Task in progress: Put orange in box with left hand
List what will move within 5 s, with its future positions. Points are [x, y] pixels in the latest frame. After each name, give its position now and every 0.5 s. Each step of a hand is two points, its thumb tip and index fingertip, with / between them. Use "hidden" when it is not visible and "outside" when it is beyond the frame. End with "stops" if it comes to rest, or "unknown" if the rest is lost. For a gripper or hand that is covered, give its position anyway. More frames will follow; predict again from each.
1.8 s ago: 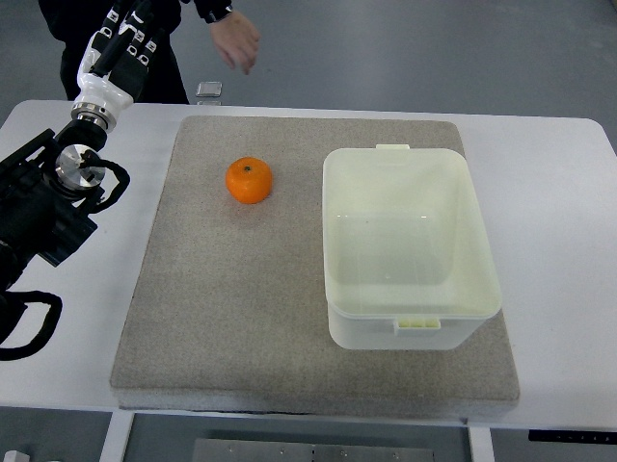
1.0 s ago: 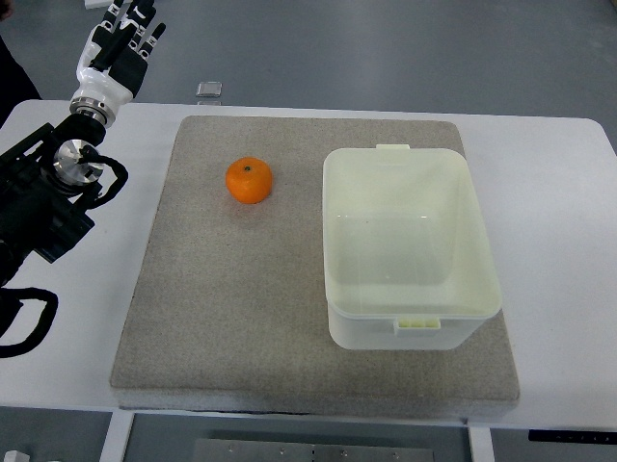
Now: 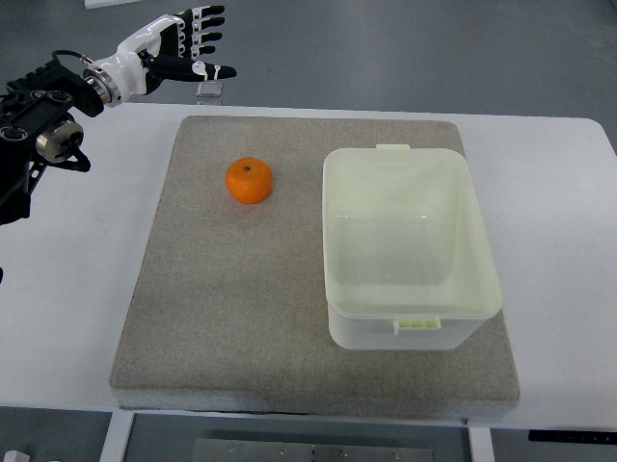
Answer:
orange: [249, 180] [249, 180] [249, 180] [249, 180] [249, 180] [246, 182] [243, 184] [239, 185] [236, 183] [244, 150] [287, 137]
left robot hand: [235, 72]/[224, 9] [231, 135]/[268, 59] [221, 168]/[274, 111] [223, 191]/[283, 144] [220, 205]/[281, 162] [216, 213]/[276, 172] [221, 220]/[279, 179] [228, 216]/[270, 186] [229, 210]/[264, 186] [238, 180]/[275, 154] [279, 171]/[323, 142]

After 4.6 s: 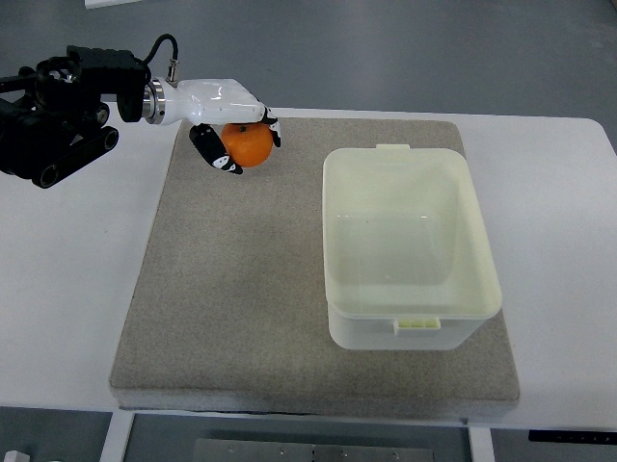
orange: [247, 142] [297, 136] [348, 130] [394, 168] [398, 193] [398, 203] [404, 219] [394, 236] [415, 231] stops
left robot hand: [241, 172]/[279, 145] [289, 171]/[335, 142] [337, 170]/[391, 138] [378, 208]/[438, 181] [379, 231]/[440, 208] [376, 238]/[443, 212] [368, 241]/[469, 196] [343, 207]/[429, 154] [281, 127]/[324, 57] [258, 81]/[247, 16] [240, 39]/[187, 0]

